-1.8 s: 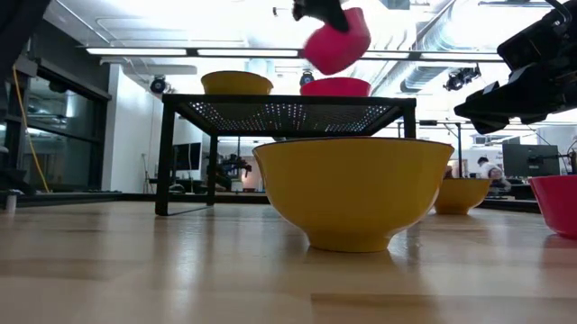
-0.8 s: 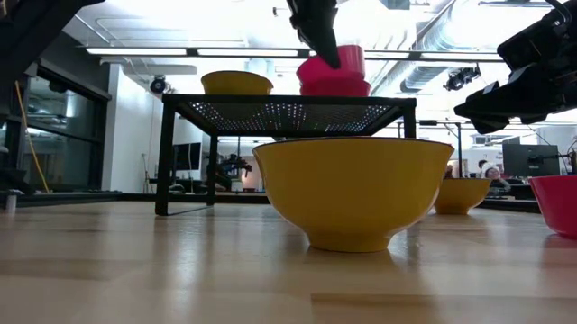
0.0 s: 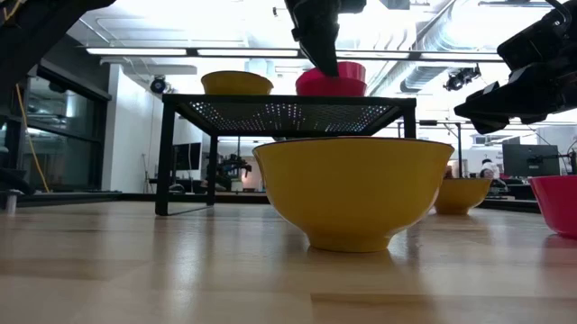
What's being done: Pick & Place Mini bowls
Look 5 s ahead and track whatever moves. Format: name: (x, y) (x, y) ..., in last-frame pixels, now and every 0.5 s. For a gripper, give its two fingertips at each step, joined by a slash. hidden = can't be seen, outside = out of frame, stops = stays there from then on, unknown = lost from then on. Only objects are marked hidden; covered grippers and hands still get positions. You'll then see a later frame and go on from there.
robot's left gripper: (330, 84)/(331, 83) (328, 79)/(328, 78) (330, 59)/(330, 58) (345, 42)/(348, 42) (352, 24)/(354, 23) outside outside (269, 9)/(235, 7) (275, 83)/(238, 88) (280, 120)/(242, 128) (276, 156)/(239, 163)

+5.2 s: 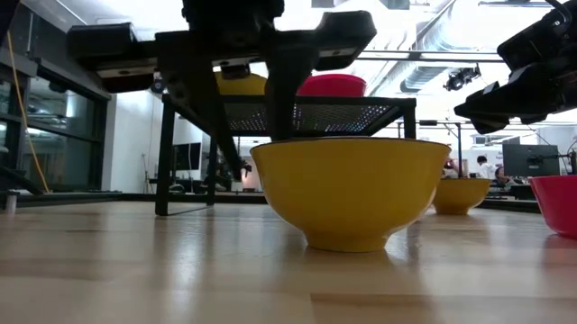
yellow bowl: (349, 192) (349, 192) (351, 191) (357, 173) (352, 166) (377, 56) (334, 9) (300, 9) (284, 34) (259, 46) (236, 56)
robot's left gripper: (276, 165)/(239, 172) (277, 166)/(241, 173) (267, 168)/(253, 171) (266, 166)/(265, 166) (274, 143)/(274, 143) (285, 48)/(285, 48) outside outside (269, 24)/(269, 24) (247, 33)/(247, 33) (217, 48)/(217, 48)

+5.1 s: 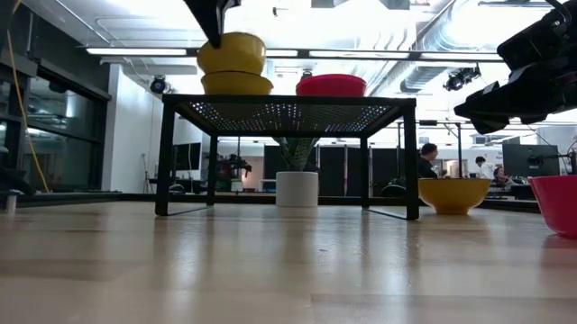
yellow bowl: (232, 59) (232, 66) (238, 72) (241, 72) (241, 74) (241, 78) stops
robot's left gripper: (216, 50)/(216, 50) (211, 59)/(211, 59) (216, 64)/(215, 64) (217, 65)/(217, 65) (218, 64)/(218, 64) (218, 69)/(218, 69) (213, 76)/(212, 76) (217, 73)/(216, 73) (221, 73)/(217, 74) (223, 63)/(214, 66) (230, 41)/(224, 42)

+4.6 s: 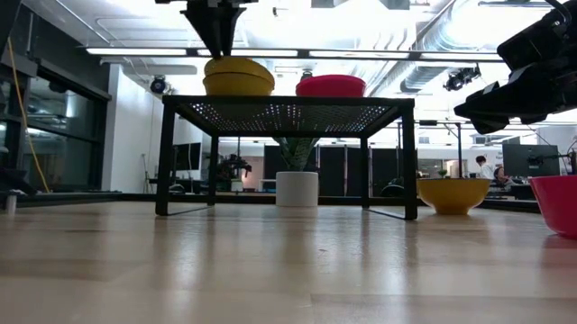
robot's left gripper: (226, 57)/(217, 60) (234, 38)/(229, 39) (229, 20)/(230, 21) (241, 40)/(244, 40) (235, 44)/(241, 45) (232, 61)/(233, 61) (229, 69)/(229, 69) (217, 46)/(217, 46) (183, 60)/(183, 60) (164, 70)/(164, 70) (146, 64)/(146, 64)

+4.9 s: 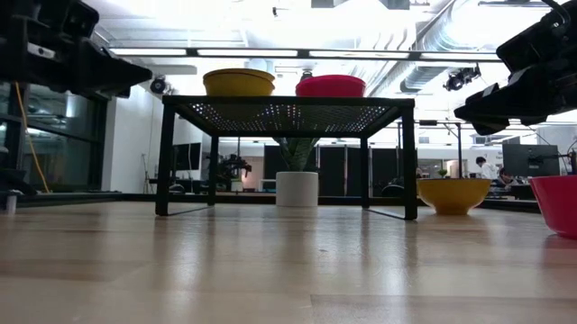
robot's left gripper: (149, 68)/(149, 68) (139, 57)/(139, 57) (129, 68)/(129, 68) (134, 73)/(134, 73) (138, 77)/(138, 77) stops
robot's right gripper: (464, 113)/(457, 116) (464, 113)/(457, 116) (464, 112)/(457, 115) (464, 113)/(457, 116) (464, 113)/(457, 115) (464, 113)/(457, 116) (464, 113)/(457, 116) (464, 113)/(457, 116) (465, 112)/(457, 115) (486, 79)/(479, 87) (516, 56)/(510, 66)

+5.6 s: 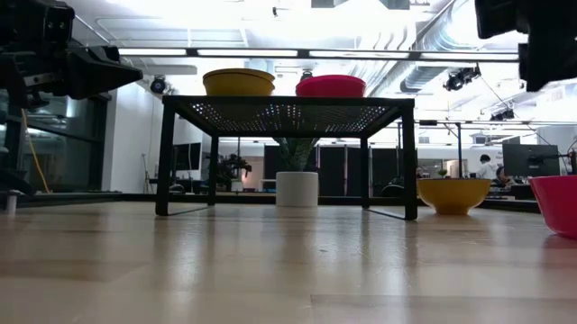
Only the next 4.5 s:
robot's right gripper: (533, 81)/(533, 89) outside outside outside outside outside outside outside outside outside

